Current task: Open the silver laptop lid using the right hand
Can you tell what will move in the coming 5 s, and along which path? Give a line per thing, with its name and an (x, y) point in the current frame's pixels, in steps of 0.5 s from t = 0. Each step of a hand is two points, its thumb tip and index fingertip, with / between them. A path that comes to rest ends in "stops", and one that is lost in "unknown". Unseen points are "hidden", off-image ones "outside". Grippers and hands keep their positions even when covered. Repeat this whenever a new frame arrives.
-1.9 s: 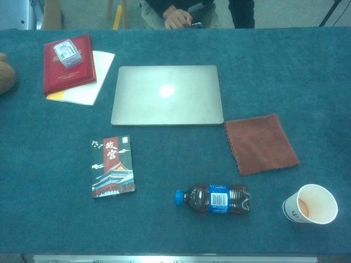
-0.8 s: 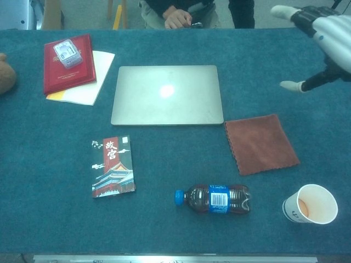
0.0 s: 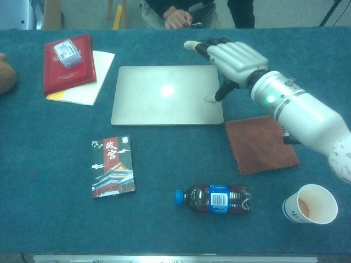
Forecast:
silver laptop: (167, 95) (167, 95) (167, 95) (167, 95) (167, 95) (166, 92) (164, 89) (164, 85) stops
left robot hand: outside outside outside outside outside outside outside (0, 129)/(15, 95) (13, 132)/(34, 99) (40, 133)/(67, 99) (65, 131)/(92, 99)
right robot hand: (206, 99)/(185, 45) (184, 116)/(161, 69) (173, 125)/(150, 81) (172, 126)/(149, 84) (168, 127)/(146, 85) (164, 122)/(144, 86) (160, 111)/(140, 80) (160, 101)/(139, 71) (159, 93)/(138, 62) (158, 86)/(136, 55) (157, 82)/(135, 51)

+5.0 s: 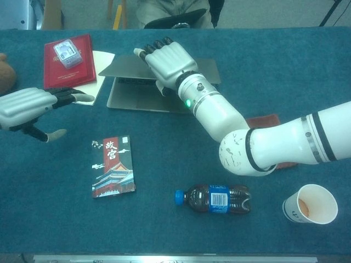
silver laptop: (163, 84) (162, 84) (162, 84) (162, 83) (163, 83) (163, 78) (163, 69) (164, 59) (165, 51) (165, 48) (165, 47)
left robot hand: (65, 131)/(92, 99) (80, 130)/(108, 100) (87, 129)/(114, 102) (90, 133)/(116, 106) (91, 135)/(117, 108) (91, 135)/(117, 108) (91, 134)/(116, 107) (90, 133)/(115, 107) (89, 133)/(114, 106) (89, 132)/(114, 105) (88, 130)/(112, 103)
right robot hand: (157, 82)/(135, 51) (156, 82)/(134, 50) (155, 80)/(133, 48) (156, 77)/(134, 44) (161, 69)/(140, 36) (169, 53)/(149, 18) (183, 36)/(164, 3) (196, 19)/(180, 0) (203, 11)/(191, 0) (214, 5)/(202, 0) (218, 3)/(205, 0)

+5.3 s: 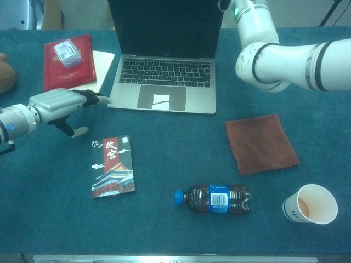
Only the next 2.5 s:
left robot hand: (87, 129)/(111, 101) (69, 110)/(92, 78) (24, 87)/(37, 49) outside outside outside
right robot hand: (219, 2)/(207, 0) (221, 4)/(213, 0) (267, 14)/(262, 0) outside outside outside

